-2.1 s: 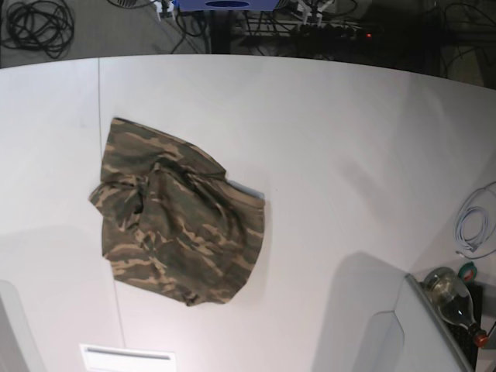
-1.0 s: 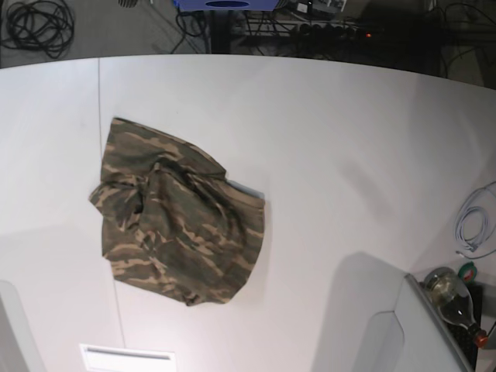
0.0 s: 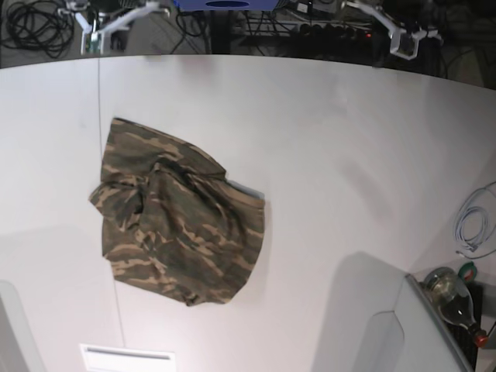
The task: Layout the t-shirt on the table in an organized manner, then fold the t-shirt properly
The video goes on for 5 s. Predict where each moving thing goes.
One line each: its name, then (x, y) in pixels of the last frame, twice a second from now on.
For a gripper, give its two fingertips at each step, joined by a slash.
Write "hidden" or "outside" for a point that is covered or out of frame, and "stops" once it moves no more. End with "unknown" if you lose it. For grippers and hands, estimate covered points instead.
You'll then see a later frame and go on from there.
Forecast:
camouflage t-shirt: (177, 218) (177, 218) (177, 218) (177, 217) (177, 217) (182, 212) (195, 201) (187, 190) (159, 181) (153, 179) (162, 173)
robot's left gripper: (377, 69)/(377, 69) (397, 142)/(396, 142) (367, 167)/(353, 167) (351, 185)/(329, 182) (302, 225)/(270, 221) (277, 220)/(262, 219) (289, 193)/(287, 193) (277, 173)/(275, 172) (307, 164)/(265, 150) (255, 226)/(254, 226) (193, 239)/(193, 239)
robot's right gripper: (119, 59)/(118, 59) (128, 157)/(92, 155) (119, 160)/(87, 154) (90, 146)/(90, 146) (106, 150)/(77, 146) (114, 151)/(80, 146) (137, 149)/(130, 149) (71, 168)/(69, 168) (48, 188)/(46, 188) stops

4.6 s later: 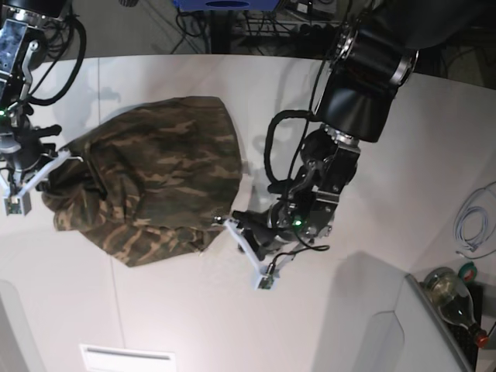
camouflage t-shirt: (153, 179) (164, 171) (176, 163) (188, 155) (184, 155) (183, 155) (181, 155) (181, 163) (188, 204) (215, 222) (214, 222)
robot's left gripper: (241, 246)/(241, 246) (190, 216)/(190, 216) (260, 195)/(259, 195) (295, 208)/(294, 208) (423, 195)/(423, 195) (429, 198)/(429, 198) (326, 230)/(326, 230) (221, 234)/(220, 233) (307, 236)/(307, 236) (332, 245)/(332, 245) (316, 248)/(316, 248)
robot's right gripper: (46, 193)/(44, 193) (46, 190)/(45, 190) (50, 216)/(48, 215) (86, 255)/(83, 255) (109, 188)/(75, 193) (144, 114)/(113, 118) (127, 122)/(124, 122) (126, 115)/(123, 115) (62, 170)/(59, 170) (73, 212)/(70, 212) (71, 187)/(69, 188)

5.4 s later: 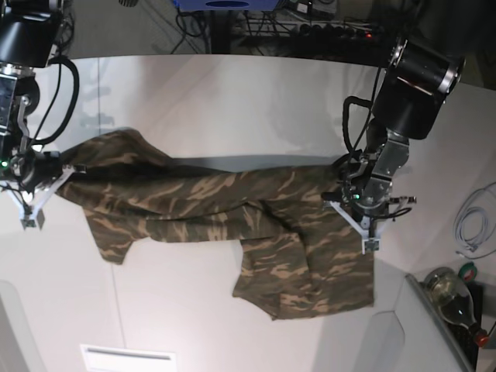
camouflage t-shirt: (236, 217) (238, 215) (245, 211) (253, 205) (256, 205) (256, 205) (256, 205) (256, 205) (252, 208) (229, 216) (225, 217)
robot's left gripper: (370, 219)/(369, 219) (364, 272)/(364, 272) (390, 225)/(389, 225) (372, 238)/(372, 238) (260, 228)/(260, 228) (324, 182)/(324, 182) (378, 135)/(347, 141) (371, 124)/(344, 135) (349, 164)/(349, 164) (303, 289)/(302, 289) (295, 300)/(295, 301)
robot's right gripper: (55, 186)/(53, 185) (54, 184)/(51, 184) (54, 180)/(52, 180) (54, 190)/(52, 189) (64, 206)/(62, 206) (81, 198)/(45, 193) (105, 174)/(69, 172) (105, 166)/(69, 165) (105, 163)/(69, 162) (139, 150)/(102, 158) (127, 154)/(92, 163)

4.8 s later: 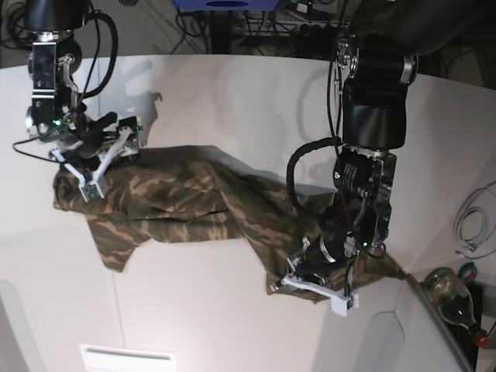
camouflage t-shirt: (226, 217) (223, 217) (215, 217) (205, 216) (205, 216) (209, 216) (225, 216) (228, 225) (226, 226) (223, 224) (212, 232)
robot's left gripper: (292, 287)/(292, 288) (296, 296)/(296, 297) (294, 297)/(294, 298) (303, 295)/(287, 305) (357, 242)/(315, 256) (362, 214)/(330, 227) (337, 194)/(337, 194) (298, 150)/(298, 150) (226, 123)/(226, 123) (197, 142)/(197, 142) (174, 278)/(174, 278)
robot's right gripper: (135, 162)/(99, 168) (135, 174)/(112, 181) (115, 126)/(113, 127) (93, 139)/(92, 140) (101, 143)/(88, 152) (121, 158)/(86, 173) (90, 159)/(87, 159) (111, 240)/(109, 241) (82, 184)/(45, 183) (105, 154)/(73, 152) (104, 131)/(72, 130)

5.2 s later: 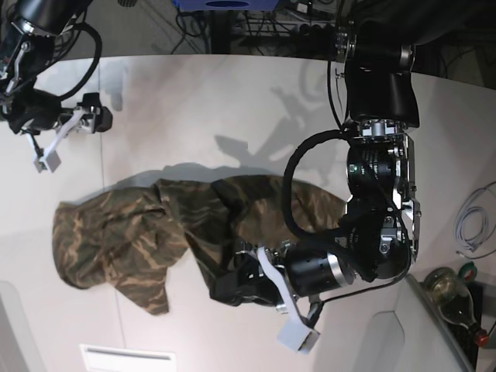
camouflage t-shirt: (208, 236) (206, 229) (209, 224) (209, 224) (209, 224) (210, 216) (210, 203) (208, 194) (197, 191) (199, 193) (200, 194)
robot's left gripper: (216, 296)/(216, 296) (324, 221)/(323, 221) (335, 180)/(335, 180) (335, 184)/(335, 184) (331, 196)/(330, 196) (327, 189)/(326, 189) (391, 226)/(360, 223) (247, 226)/(247, 226) (229, 214)/(229, 214) (312, 235)/(312, 234) (298, 256)/(298, 256)
robot's right gripper: (105, 132)/(73, 130) (174, 157)/(146, 152) (190, 188)/(171, 176) (186, 197)/(168, 181) (212, 184)/(194, 168) (205, 159)/(204, 159) (178, 149)/(177, 149) (166, 134)/(165, 134) (152, 128)/(151, 128) (96, 134)/(94, 134) (86, 145)/(85, 144)

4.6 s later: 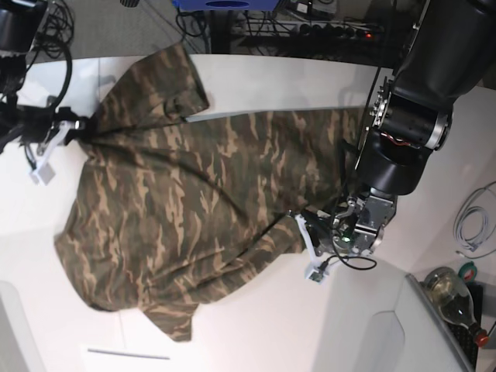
camouflage t-shirt: (200, 194) (200, 194) (200, 195) (209, 191) (230, 184) (236, 182) (235, 183) (235, 184) (237, 184) stops
robot's left gripper: (312, 235)/(312, 235) (301, 264)/(301, 264) (327, 240)/(327, 240) (371, 162)/(371, 162) (407, 170)/(407, 170) (412, 176)/(412, 176) (416, 171)/(416, 171) (413, 170)/(413, 170) (414, 162)/(414, 162) (416, 143)/(416, 143) (432, 139)/(432, 139)
robot's right gripper: (90, 139)/(89, 139) (86, 144)/(85, 144) (72, 162)/(50, 151) (75, 196)/(73, 196) (115, 196)/(115, 196) (77, 208)/(69, 206) (141, 161)/(116, 157) (148, 196)/(147, 196) (224, 202)/(201, 205) (134, 212)/(134, 212) (144, 213)/(114, 202)

